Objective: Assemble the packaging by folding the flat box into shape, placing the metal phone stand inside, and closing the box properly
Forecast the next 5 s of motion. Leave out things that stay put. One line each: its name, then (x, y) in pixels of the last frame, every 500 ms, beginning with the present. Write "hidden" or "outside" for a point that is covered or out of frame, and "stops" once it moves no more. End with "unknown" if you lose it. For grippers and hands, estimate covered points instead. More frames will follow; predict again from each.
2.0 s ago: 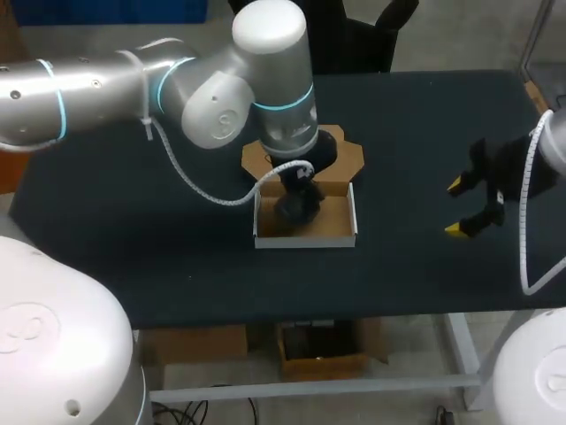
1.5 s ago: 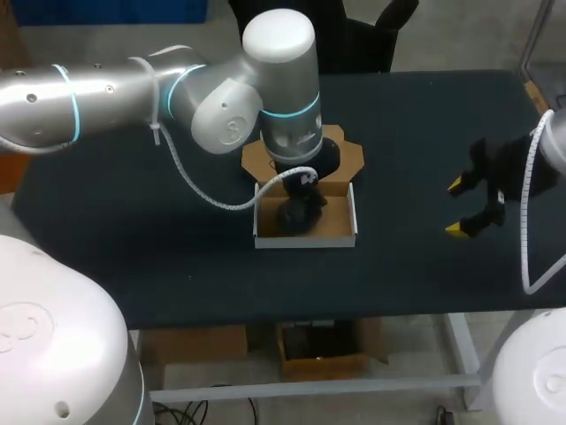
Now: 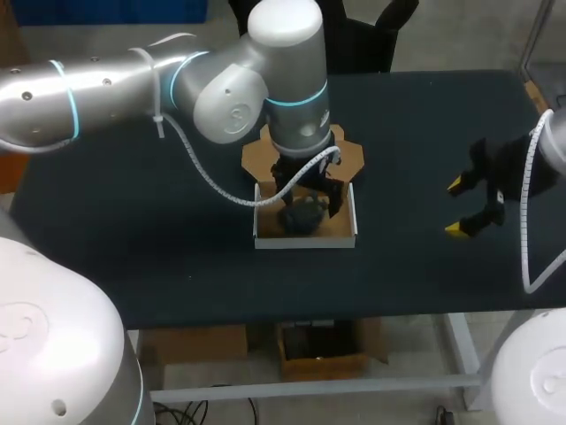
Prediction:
dark metal phone stand: (302, 215) (302, 215) (302, 215) (302, 215) (302, 216) (301, 224) (301, 237) (301, 249) stops
white cardboard box: (303, 188) (303, 188) (303, 188) (304, 188) (304, 188) (304, 196) (303, 208) (302, 219) stops
robot's left gripper: (310, 203) (304, 200) (305, 209) (310, 220) (309, 228) (313, 240) (310, 255) (313, 271) (312, 247) (273, 202) (230, 170)

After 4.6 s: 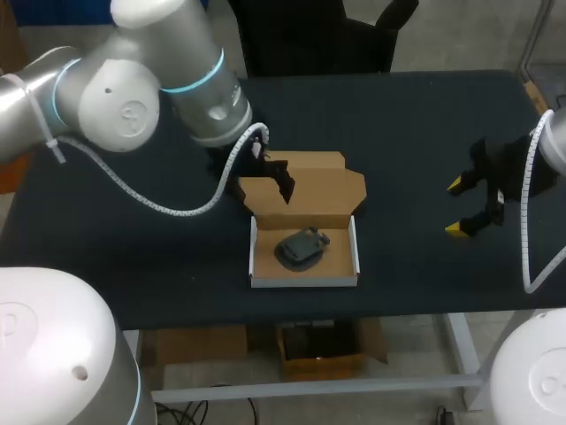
robot's left gripper: (264, 194) (225, 167) (218, 166) (231, 172) (244, 182) (256, 188) (262, 189) (263, 187) (260, 183) stops
robot's right gripper: (455, 207) (455, 207) (455, 207) (455, 207) (455, 207) (455, 207) (453, 197) (451, 192) (449, 191) (447, 190) (442, 175)

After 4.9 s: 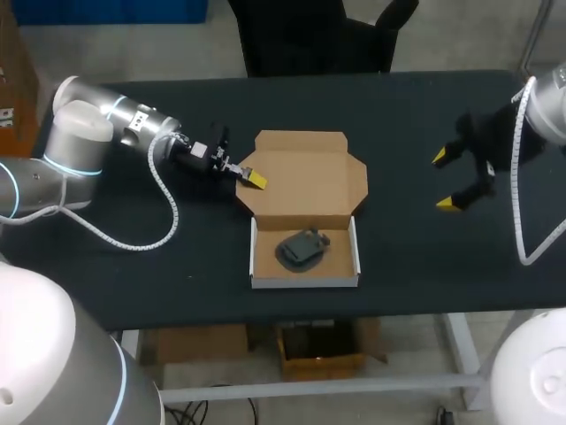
white cardboard box: (303, 210) (303, 209) (302, 208) (304, 207) (305, 208) (305, 209) (306, 212) (308, 215) (309, 218) stops
robot's left gripper: (259, 182) (260, 182) (259, 181) (259, 180) (262, 182) (261, 185) (259, 189) (260, 192) (261, 195) stops
robot's right gripper: (443, 180) (431, 146) (415, 125) (404, 115) (395, 110) (387, 107) (383, 104) (378, 103) (372, 101) (365, 99) (340, 90)

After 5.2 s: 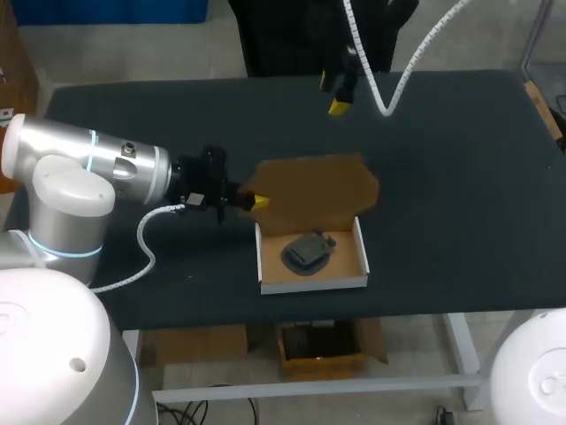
robot's right gripper: (330, 96) (316, 119) (317, 139) (316, 150) (314, 159) (312, 165) (311, 170) (307, 170) (303, 169) (315, 140) (325, 127)

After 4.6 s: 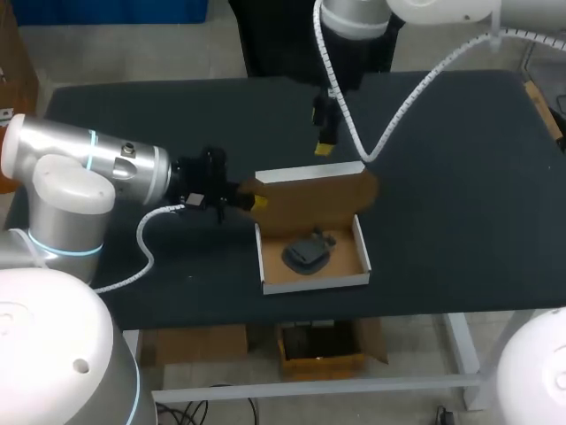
white cardboard box: (311, 225) (311, 225) (312, 230) (312, 244) (313, 252) (314, 254) (315, 253) stops
robot's left gripper: (261, 197) (261, 197) (264, 198) (263, 216) (262, 225) (264, 225) stops
robot's right gripper: (320, 133) (324, 127) (333, 129) (342, 139) (349, 170) (350, 173) (354, 182) (365, 199) (376, 215) (377, 222) (376, 226)

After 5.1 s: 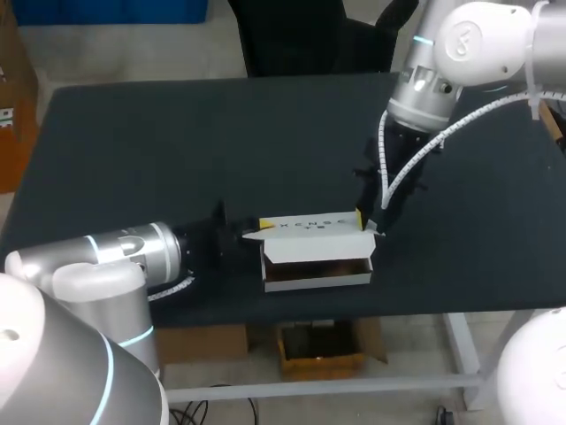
robot's left gripper: (267, 227) (264, 226) (237, 233) (203, 212) (207, 205) (220, 195) (228, 192) (238, 197) (242, 199) (243, 208) (255, 210)
robot's right gripper: (375, 226) (371, 228) (369, 230) (367, 235) (368, 236) (372, 241) (374, 245) (375, 247) stops

